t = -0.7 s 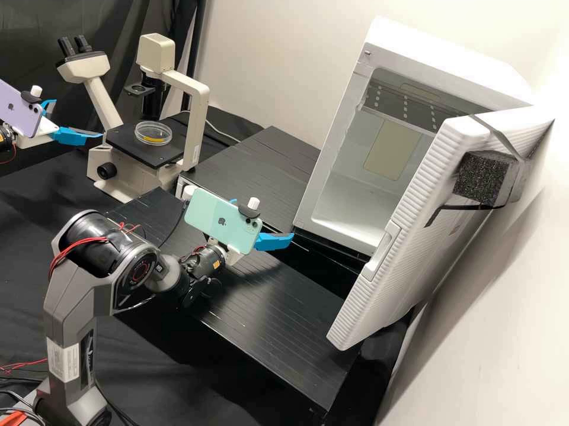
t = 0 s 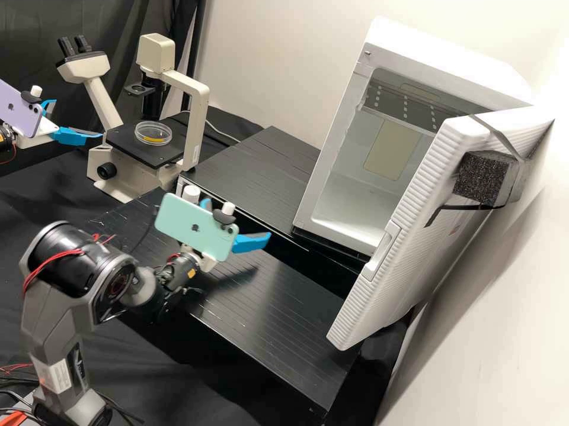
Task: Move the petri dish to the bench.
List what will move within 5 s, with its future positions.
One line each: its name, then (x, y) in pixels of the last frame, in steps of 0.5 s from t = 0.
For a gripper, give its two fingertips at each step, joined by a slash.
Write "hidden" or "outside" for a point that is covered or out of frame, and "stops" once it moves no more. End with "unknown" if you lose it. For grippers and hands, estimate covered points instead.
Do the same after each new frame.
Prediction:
robot's right gripper: (262, 232)/(194, 196) (212, 161)/(132, 140) (193, 135)/(118, 119) (183, 122)/(113, 112) (177, 139)/(110, 124) (178, 143)/(114, 126) (180, 147)/(119, 128) (174, 145)/(133, 133) (172, 147)/(131, 136) stops

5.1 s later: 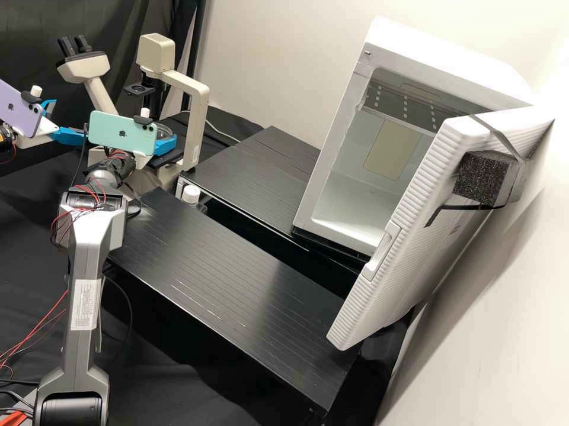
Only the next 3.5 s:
clear petri dish with yellow contents: (155, 136) (172, 157) (190, 178) (207, 199) (225, 244) (230, 263) (226, 263) (225, 263)
robot's right gripper: (173, 149)/(131, 137) (185, 145)/(140, 134) (204, 166)/(158, 150) (229, 210)/(181, 189) (249, 261)/(205, 237) (249, 272)/(205, 245) (254, 280)/(189, 241) (256, 276)/(191, 234)

